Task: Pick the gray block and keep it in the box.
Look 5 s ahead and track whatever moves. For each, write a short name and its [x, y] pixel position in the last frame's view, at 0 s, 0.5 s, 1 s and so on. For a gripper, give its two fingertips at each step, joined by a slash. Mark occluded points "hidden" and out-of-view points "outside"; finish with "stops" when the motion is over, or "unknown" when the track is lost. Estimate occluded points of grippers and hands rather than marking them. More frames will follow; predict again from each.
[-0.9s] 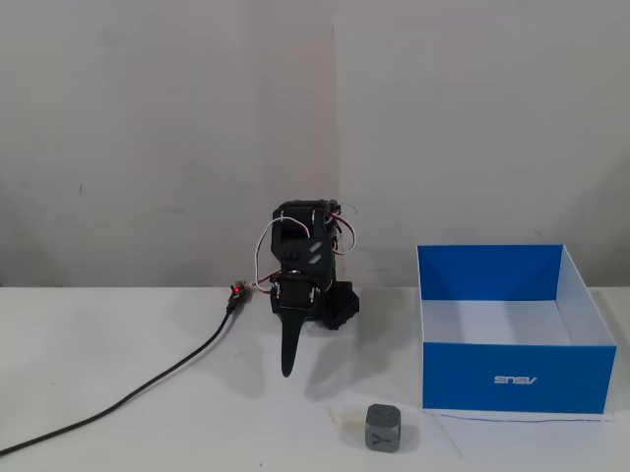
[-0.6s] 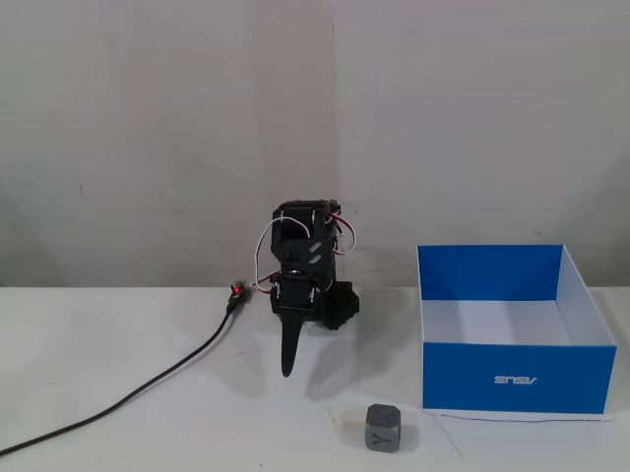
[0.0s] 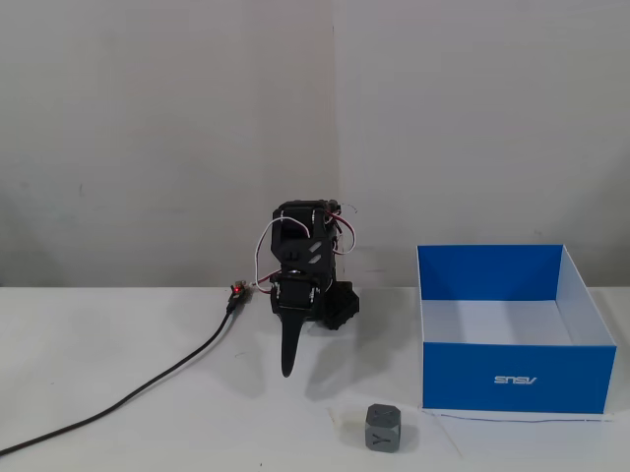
gripper: [291, 375]/[291, 375] [291, 375]/[291, 375] [291, 375]/[291, 375] [295, 376]/[295, 376] [298, 375]/[298, 375] [307, 352]/[307, 352] [333, 363]/[329, 368] [354, 379]/[344, 394] [379, 385]/[369, 408] [386, 398]/[376, 425] [390, 415]/[381, 446]

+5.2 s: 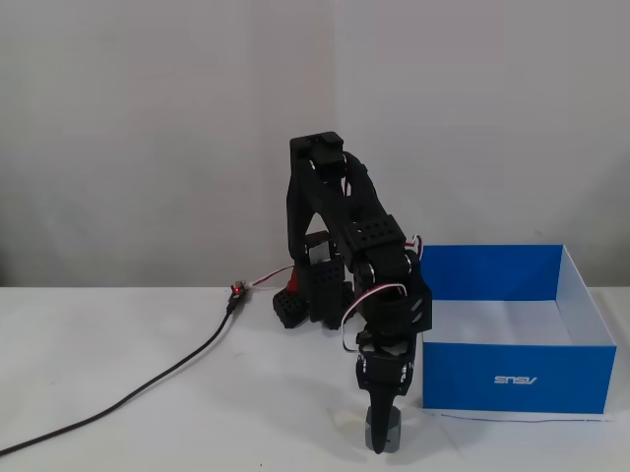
gray block: [383, 428] [382, 425] [398, 382] [466, 283] [496, 274] hidden hidden hidden hidden hidden hidden
gripper: [390, 418]/[381, 449] [389, 421]/[383, 439] [401, 384]/[398, 401] [461, 294]/[474, 299] [480, 269]/[507, 274] [467, 283]/[476, 285] [367, 332]/[369, 333] [276, 376]/[275, 377] [277, 385]/[277, 386] [294, 383]/[294, 383] [287, 375]/[287, 375]

